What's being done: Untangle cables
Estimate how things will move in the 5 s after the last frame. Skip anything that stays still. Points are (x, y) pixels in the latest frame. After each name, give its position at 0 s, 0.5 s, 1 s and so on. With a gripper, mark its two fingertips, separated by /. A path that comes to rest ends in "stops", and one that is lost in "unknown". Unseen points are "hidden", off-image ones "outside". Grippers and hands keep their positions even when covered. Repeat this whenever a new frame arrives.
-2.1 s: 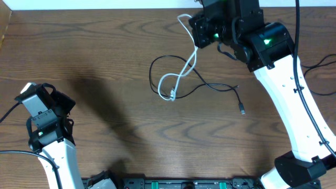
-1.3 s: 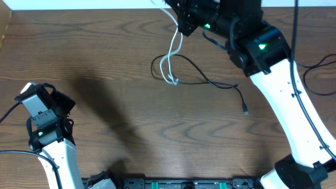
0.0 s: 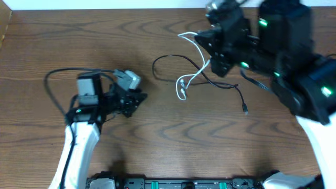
white cable: (193, 69) (206, 88) (205, 90) (204, 92) (203, 92) (203, 89) (219, 61) (246, 63) (266, 57) (286, 51) (294, 64)
black cable: (199, 79) (204, 90) (204, 92) (205, 94) (205, 94) (205, 91) (195, 85) stops
robot's left gripper: (142, 91)/(147, 96) (154, 92)/(158, 97) (150, 89)/(164, 105) (151, 97)/(162, 116) (166, 101)/(172, 122) (171, 105)/(171, 106) (154, 97)/(155, 97) (154, 98)/(154, 99) stops
robot's right gripper: (199, 39)/(199, 39) (204, 54)/(204, 54) (201, 59)/(201, 59) (201, 60)/(201, 60) (202, 61)/(202, 61) (204, 62)/(204, 62) (257, 33)/(257, 33) outside outside outside outside

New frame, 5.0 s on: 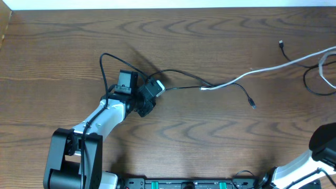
white cable: (294, 64) (297, 80) (293, 85) (289, 90) (288, 91) (288, 91) (292, 96) (301, 108) (303, 110) stops
robot's left gripper: (153, 100)/(154, 100) (153, 100)/(154, 101) (153, 100)/(154, 100) (153, 100)/(154, 100) (153, 100)/(154, 100) (153, 100)/(154, 100) (153, 100)/(154, 100) (153, 100)/(154, 101) (153, 100)/(154, 101) (150, 93)/(157, 100) (149, 90)/(159, 101)
robot's right gripper: outside outside outside (278, 51)/(300, 66) (267, 61)/(277, 83) (266, 76)/(267, 78) (292, 73)/(292, 73) outside outside (299, 65)/(311, 89) (257, 90)/(271, 109)

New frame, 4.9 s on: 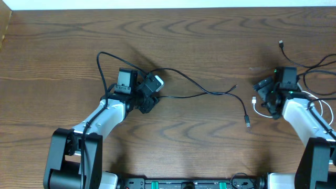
white cable: (303, 110) (303, 110) (303, 110) (303, 110) (303, 110) (304, 110) (304, 108) (301, 100) (293, 66) (310, 90) (313, 90)
robot's right gripper: (260, 87)/(273, 107) (259, 79)/(272, 97) (263, 78)/(278, 98) (279, 81)/(297, 102) (278, 99)/(292, 122) (271, 102)/(284, 123) (273, 104)/(273, 104) (287, 73)/(287, 73) outside outside outside

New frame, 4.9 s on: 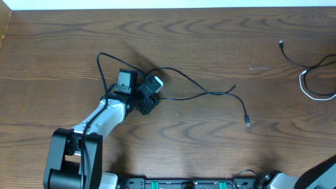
white cable: (313, 93) (313, 79) (310, 78) stops
black cable: (195, 90) (195, 91) (194, 91) (193, 92) (193, 92) (193, 92) (193, 91) (191, 89) (189, 87) (225, 57) (258, 52)
robot's left gripper: (149, 93)/(158, 102) (149, 92)/(158, 102) (147, 91)/(160, 104) (142, 88)/(156, 102) (112, 86)/(132, 92) (108, 88)/(132, 93) stops
robot's right gripper: outside outside (325, 39)/outside (244, 54)/(270, 56) (216, 96)/(237, 83) (205, 109)/(214, 89) (199, 102)/(207, 82) (194, 97)/(198, 86) (194, 92)/(194, 92) (219, 61)/(219, 61) (315, 39)/(315, 39)

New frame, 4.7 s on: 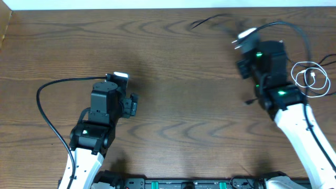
black cable: (239, 45) (271, 57) (303, 69) (328, 79) (325, 81) (325, 79) stops
robot's left gripper: (108, 89)/(132, 94) (108, 89)/(132, 94) (109, 90)/(132, 94) (111, 91)/(134, 96) (110, 91)/(134, 96) (109, 89)/(134, 94) (98, 86)/(127, 90) (85, 96)/(118, 99) (77, 103)/(112, 106) (74, 104)/(109, 105) (73, 104)/(109, 105)
robot's right gripper: (252, 46)/(252, 46) outside outside outside (330, 59)/outside outside outside outside outside (261, 171)/(317, 153) (251, 120)/(284, 108)

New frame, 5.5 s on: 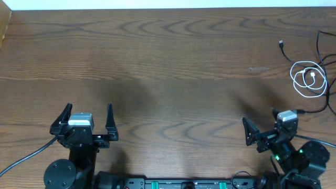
robot's left gripper: (73, 104)/(110, 105) (72, 104)/(110, 105) (72, 104)/(110, 105) (73, 104)/(110, 105) (72, 104)/(110, 105) (72, 104)/(110, 105) (73, 104)/(110, 105) (80, 99)/(117, 104) (115, 84)/(146, 99) (119, 97)/(147, 110) (110, 104)/(137, 111)
robot's right gripper: (244, 118)/(270, 111) (242, 121)/(267, 117) (245, 120)/(268, 120) (242, 121)/(265, 120) (237, 122)/(259, 119) stops

